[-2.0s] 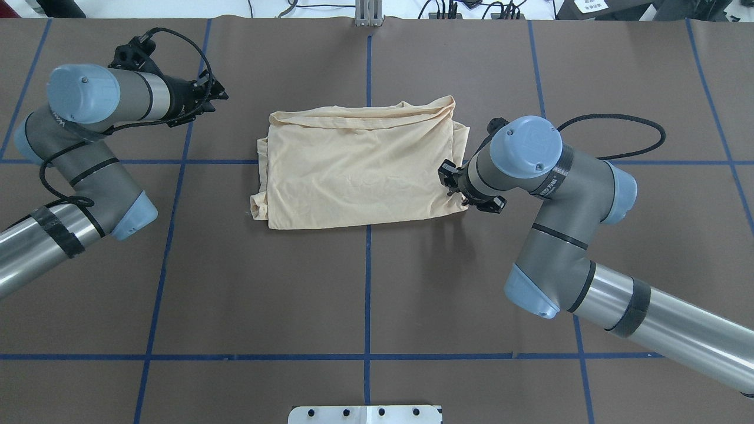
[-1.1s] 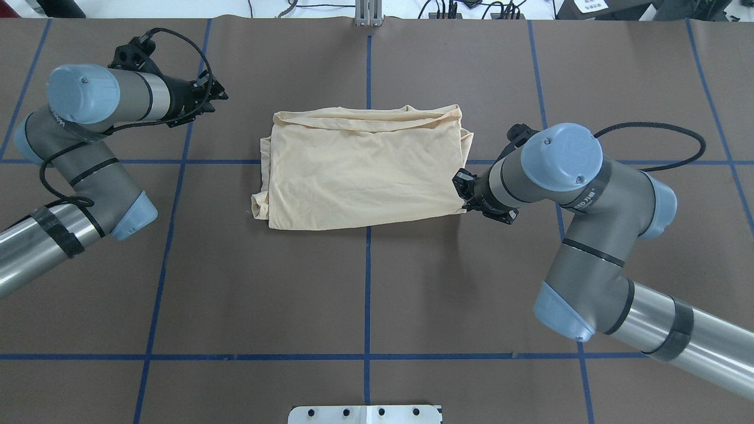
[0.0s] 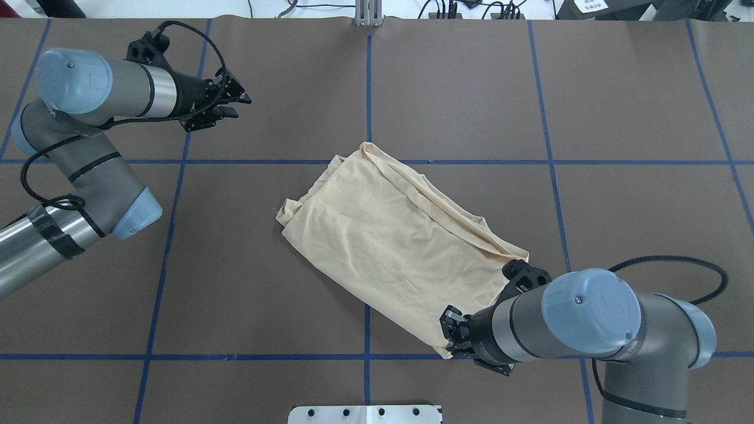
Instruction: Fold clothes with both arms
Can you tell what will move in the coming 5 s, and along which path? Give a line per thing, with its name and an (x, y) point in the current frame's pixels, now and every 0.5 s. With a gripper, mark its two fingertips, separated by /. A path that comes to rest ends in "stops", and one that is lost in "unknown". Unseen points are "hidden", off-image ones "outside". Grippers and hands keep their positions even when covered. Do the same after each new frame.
cream shirt: (401, 245) (401, 249) (401, 249) (401, 249) (396, 245) (380, 232) (366, 219) (359, 208) (351, 196) (345, 187) (345, 187)
robot's left gripper: (238, 115)/(250, 102) (257, 169)/(273, 151) (277, 229)/(296, 212) (281, 240)/(301, 223) (289, 222)/(291, 220) (282, 182)/(282, 182) (283, 122)/(284, 121) (288, 90)/(290, 89) (263, 88)/(290, 77) (246, 93)/(273, 81) (245, 94)/(271, 81)
robot's right gripper: (451, 346)/(452, 347) (445, 300)/(471, 325) (474, 199)/(510, 238) (476, 182)/(512, 218) (477, 181)/(513, 218) (478, 182)/(513, 218) (482, 178)/(516, 213) (471, 161)/(504, 196) (427, 166)/(455, 202) (391, 201)/(416, 238) (386, 233)/(412, 270)

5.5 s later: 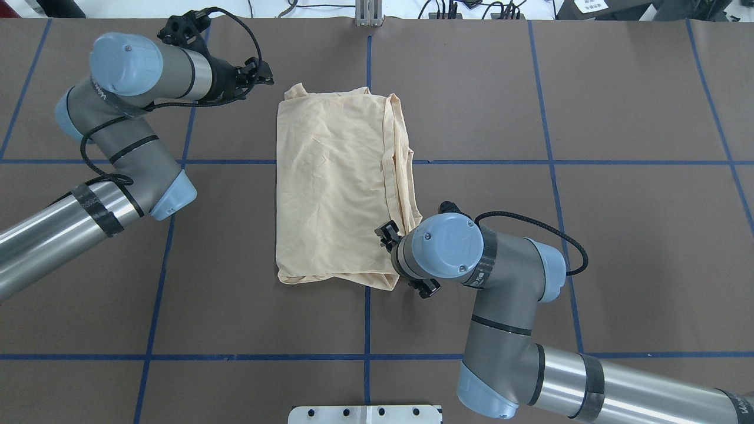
robot's left gripper: (245, 94)/(271, 81) (245, 95)/(271, 81) (245, 95)/(271, 81) (237, 104)/(261, 86) (239, 120)/(261, 99) stops
robot's right gripper: (387, 246)/(411, 281) (389, 252)/(402, 274) (393, 262)/(393, 263) (397, 260)/(397, 261) (401, 263)/(405, 268) (389, 251)/(406, 279) (385, 253)/(405, 288) (385, 252)/(404, 286) (385, 254)/(402, 283) (392, 267)/(394, 270) (393, 268)/(394, 269)

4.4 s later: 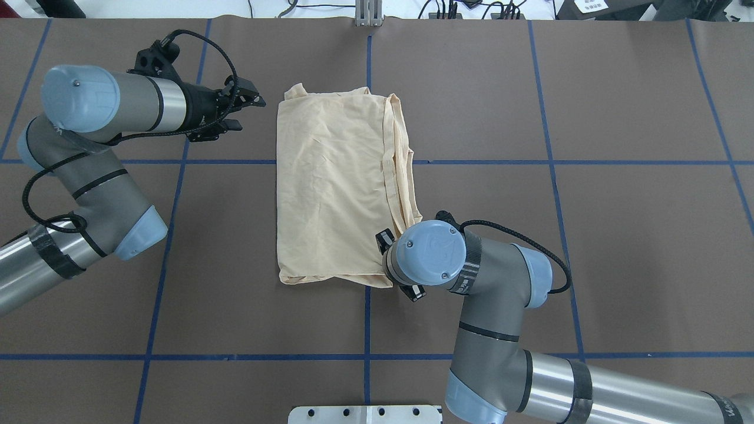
cream shirt: (345, 187) (345, 187) (345, 187) (353, 203) (357, 215) (358, 218) (358, 218) (358, 218) (358, 218) (358, 218) (356, 233)
robot's left gripper: (241, 124)/(263, 103) (241, 125)/(263, 103) (252, 154)/(273, 130) (257, 222)/(281, 190) (267, 293)/(290, 257) (277, 314)/(297, 281) (284, 320)/(301, 294) (286, 318)/(299, 297) (292, 311)/(296, 305) (296, 308)/(296, 308) (289, 331)/(289, 330)
robot's right gripper: (389, 262)/(397, 275) (393, 268)/(393, 269) (398, 271)/(399, 272) (401, 288)/(402, 289) (407, 304)/(408, 305) (407, 305)/(408, 306) (407, 306)/(408, 307) (407, 305)/(408, 307) (407, 305)/(408, 306) (408, 305)/(408, 306) (415, 306)/(416, 307)

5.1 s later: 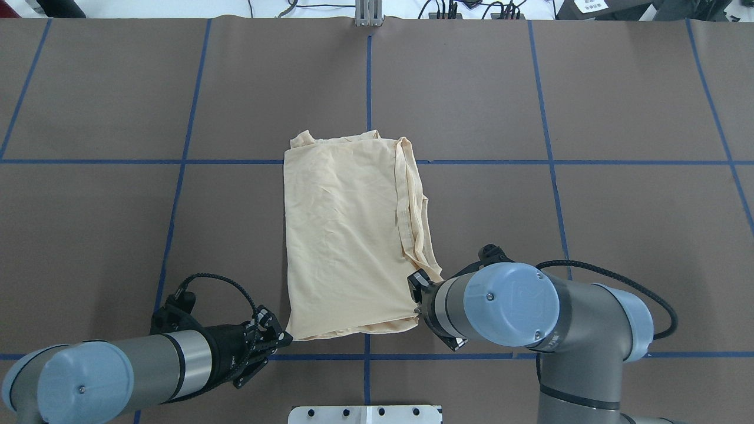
cream shirt: (356, 237) (357, 238) (359, 217) (356, 204) (354, 194) stops
robot's left gripper: (288, 335)/(288, 335) (294, 319)/(294, 319) (298, 218)/(298, 217) (281, 162)/(281, 161) (282, 142)/(283, 141) (275, 120)/(278, 115) (254, 105)/(273, 81) (219, 98)/(247, 82) (115, 86)/(155, 88) outside/(2, 95) outside
robot's right gripper: (419, 309)/(420, 311) (422, 315)/(423, 316) (423, 240)/(424, 242) (408, 187)/(409, 188) (395, 160)/(396, 161) (394, 132)/(395, 134) (394, 75)/(417, 99) (451, 57)/(485, 83) (560, 60)/(604, 72) (694, 70)/(741, 71) outside

